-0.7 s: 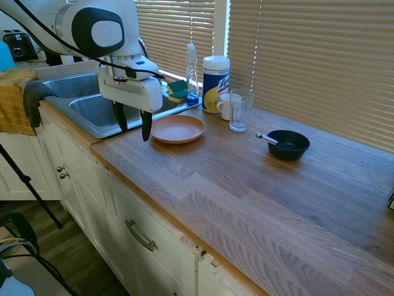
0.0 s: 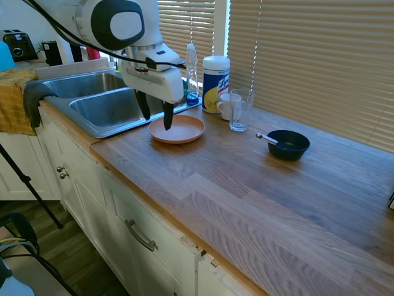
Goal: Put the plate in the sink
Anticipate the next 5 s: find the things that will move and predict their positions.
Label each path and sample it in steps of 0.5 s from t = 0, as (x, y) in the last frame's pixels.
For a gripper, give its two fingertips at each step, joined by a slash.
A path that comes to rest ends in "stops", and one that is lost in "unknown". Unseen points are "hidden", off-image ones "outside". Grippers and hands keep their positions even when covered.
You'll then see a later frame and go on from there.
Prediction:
orange plate: (177, 129) (177, 129) (177, 129) (177, 129) (177, 129) (176, 129) (176, 128) (169, 114) (156, 97) (132, 88) (123, 97)
gripper: (169, 127)/(150, 119) (199, 132)/(182, 120) (204, 139)/(188, 127) (203, 142)/(187, 130) (201, 143)/(189, 134) (197, 142)/(191, 137) (195, 138)/(194, 137) (194, 129)/(194, 129) (176, 97)/(176, 97) (146, 83)/(146, 83) (138, 93)/(138, 93)

